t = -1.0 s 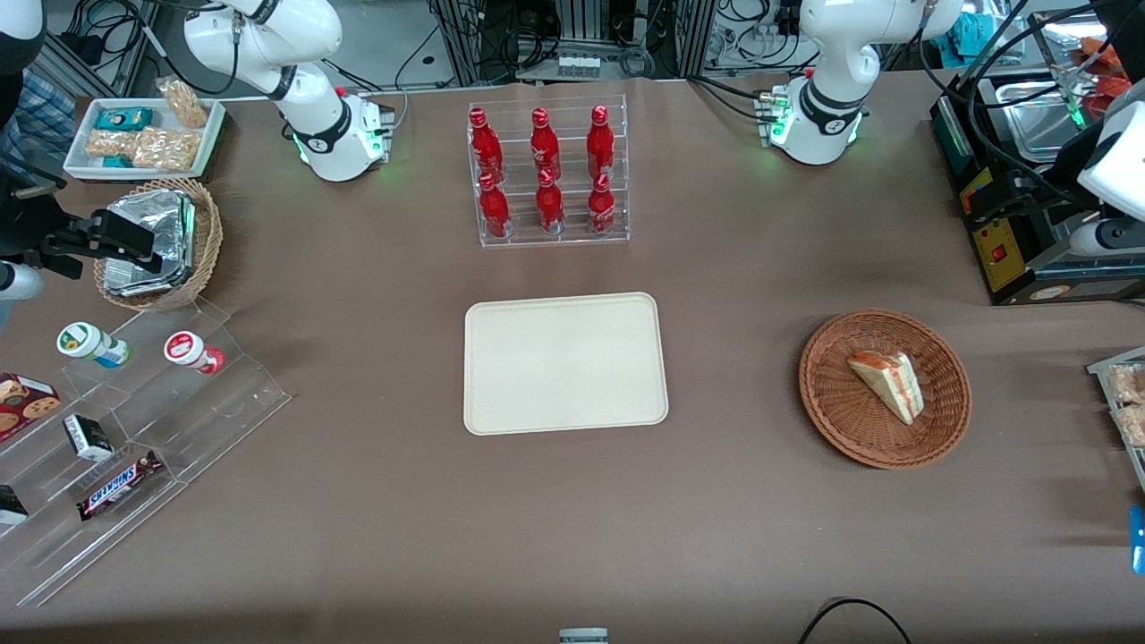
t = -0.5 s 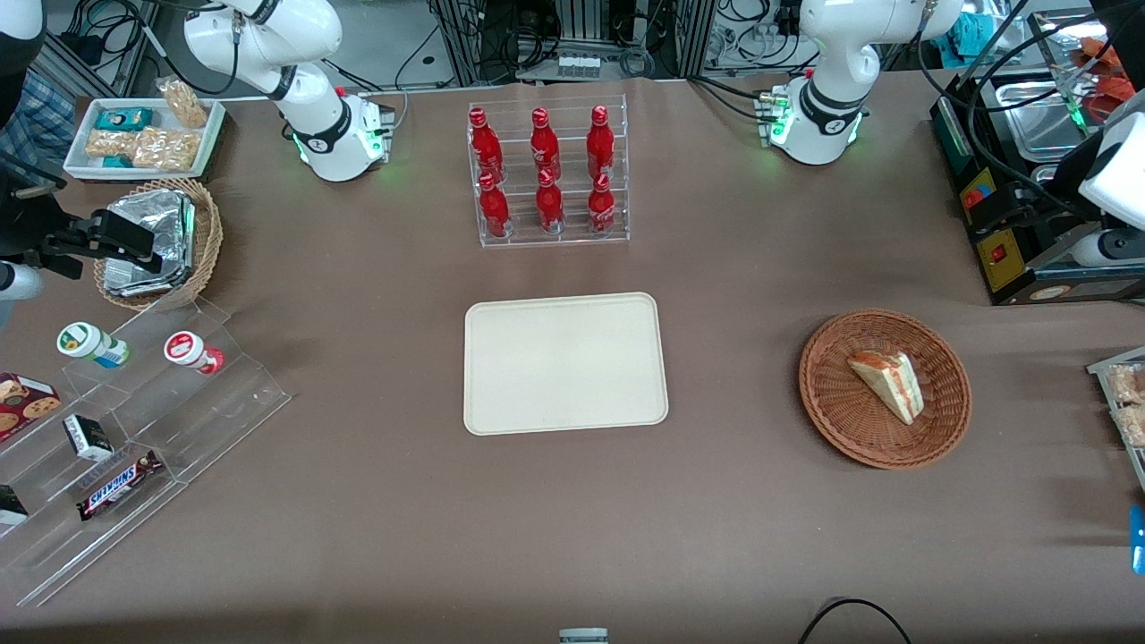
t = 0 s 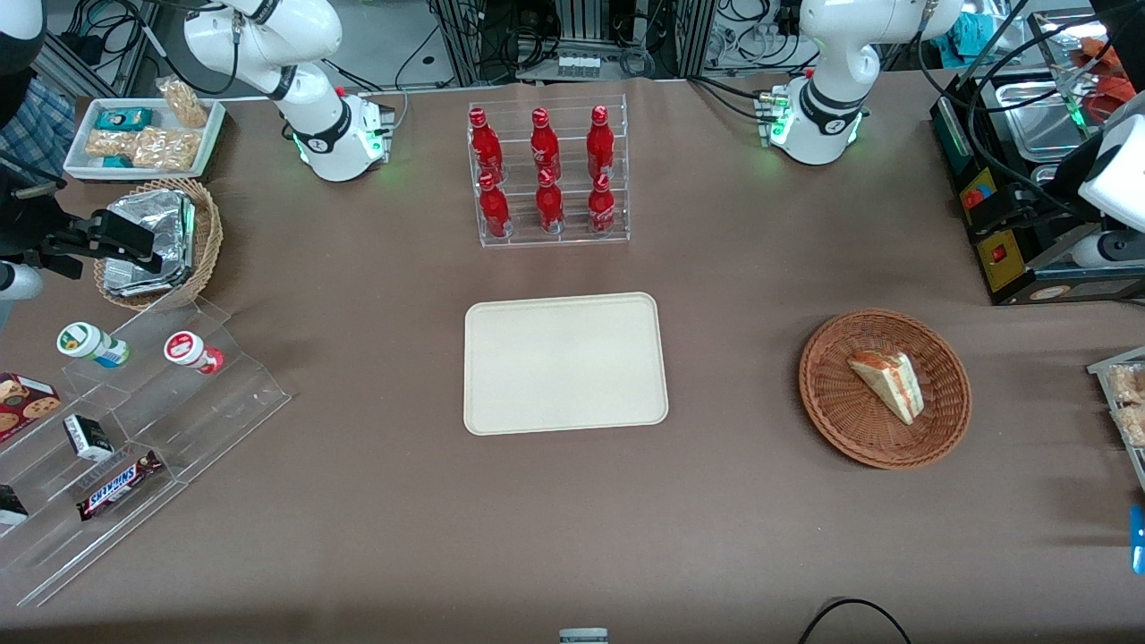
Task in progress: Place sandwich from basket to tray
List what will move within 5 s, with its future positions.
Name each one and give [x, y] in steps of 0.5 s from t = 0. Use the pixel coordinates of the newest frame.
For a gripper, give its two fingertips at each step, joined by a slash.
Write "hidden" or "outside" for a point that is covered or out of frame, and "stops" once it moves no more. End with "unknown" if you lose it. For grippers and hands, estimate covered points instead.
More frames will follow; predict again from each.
wedge sandwich: [889, 383] [889, 383] [889, 383] [889, 383] [889, 383] [889, 383] [886, 376] [815, 380] [691, 395] [598, 385] [567, 373]
gripper: [974, 237]/[1048, 230] [958, 244]/[1030, 237] [913, 318]/[973, 312] [906, 367]/[954, 345] [896, 390]/[928, 353] [877, 391]/[903, 356] [885, 365]/[895, 355] [824, 360]/[833, 357] [690, 368]/[698, 366] [588, 362]/[596, 360] [563, 351]/[570, 350]

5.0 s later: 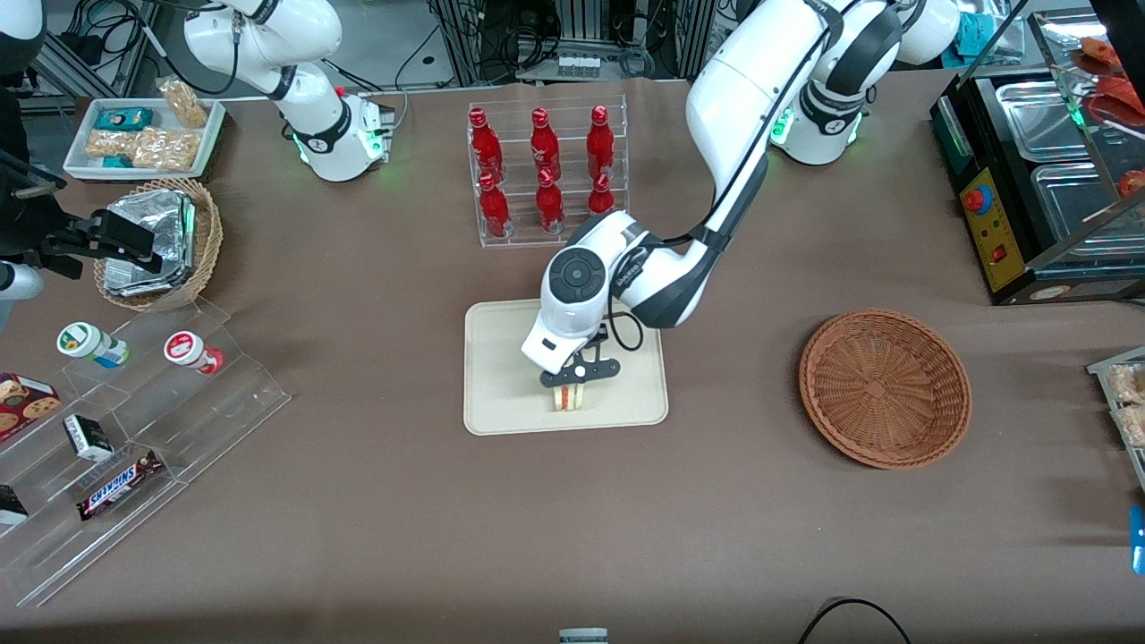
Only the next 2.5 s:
gripper: [563, 352]/[571, 351] [554, 345]/[572, 341] [549, 341]/[600, 333] [655, 360]/[708, 346] [766, 337]/[825, 332] [866, 294]/[931, 298]

